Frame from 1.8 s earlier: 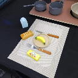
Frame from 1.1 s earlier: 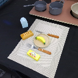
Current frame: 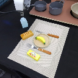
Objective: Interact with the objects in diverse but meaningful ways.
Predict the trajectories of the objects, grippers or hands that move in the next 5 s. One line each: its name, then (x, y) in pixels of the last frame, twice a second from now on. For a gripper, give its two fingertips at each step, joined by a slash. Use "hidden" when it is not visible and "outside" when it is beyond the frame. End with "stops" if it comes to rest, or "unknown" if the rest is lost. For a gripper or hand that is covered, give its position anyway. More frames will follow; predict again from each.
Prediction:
light blue milk carton: (24, 23) (24, 23) (24, 23) (24, 23) (24, 23) (24, 23) (25, 21) (29, 17) (34, 17) (39, 18) (42, 20)
gripper: (23, 13)/(24, 6) (24, 16)/(24, 10) (25, 19)/(24, 12) (26, 21)/(24, 15) (26, 23)/(23, 16) (25, 23)/(23, 18) (26, 22)/(24, 18) (30, 15)/(27, 12) (37, 11)/(33, 8) (43, 13)/(38, 10) (44, 18)/(40, 16)

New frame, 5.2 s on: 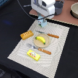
light blue milk carton: (42, 22) (44, 23) (44, 24) stops
gripper: (44, 20)/(40, 17) (46, 21)/(42, 18) (47, 22)/(43, 19) (49, 23)/(42, 19) (50, 21)/(43, 17) (50, 18)/(42, 14) (47, 18)/(38, 14) (39, 24)/(31, 19) (32, 30)/(25, 24) (29, 34)/(23, 27) (29, 35)/(23, 29)

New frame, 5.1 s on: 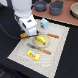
toy bread loaf: (27, 35) (27, 35) (27, 35) (28, 36) (27, 34) (25, 32) (20, 34) (15, 37) (11, 40) (7, 43) (5, 45)
gripper: (29, 36)/(23, 29) (29, 38)/(23, 32) (28, 39)/(23, 33) (27, 39)/(24, 35) (27, 36)/(23, 33) (28, 34)/(22, 32) (22, 36)/(17, 33) (14, 39)/(10, 35) (6, 43)/(5, 38) outside (0, 48)/(0, 42)

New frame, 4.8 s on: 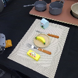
toy bread loaf: (5, 45) (5, 45) (6, 45) (7, 45) stops
gripper: outside (1, 48)/(1, 43) (2, 48)/(2, 43) (4, 48)/(3, 42) (5, 48)/(4, 39) (8, 43)/(8, 34) (11, 41)/(15, 32) (16, 41)/(21, 32) (19, 45)/(27, 35) (22, 49)/(30, 40) (23, 52)/(31, 43)

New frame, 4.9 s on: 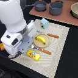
yellow butter block: (34, 55) (34, 55) (34, 55) (34, 55) (34, 55) (34, 55) (33, 56) (33, 56) (34, 54) (35, 50) (33, 42)
gripper: (23, 51)/(31, 42) (24, 54)/(33, 45) (26, 55)/(35, 48) (26, 56)/(36, 49) (26, 57)/(36, 49) (27, 58)/(36, 50) (28, 57)/(36, 51) (30, 56)/(34, 53) (30, 57)/(35, 54) (31, 50)/(36, 47) (29, 43)/(33, 38)

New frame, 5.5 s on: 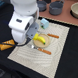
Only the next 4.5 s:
yellow butter block: (31, 35) (30, 31) (28, 28) (26, 26) (25, 26) (23, 29) (22, 30) (22, 31) (22, 31) (22, 31)
gripper: (28, 36)/(31, 32) (28, 31)/(30, 27) (28, 28)/(28, 25) (26, 27)/(26, 23) (24, 26)/(23, 23) (22, 29)/(22, 25) (21, 30)/(21, 27) (21, 33)/(20, 26) (24, 30)/(24, 23) (29, 32)/(30, 24)

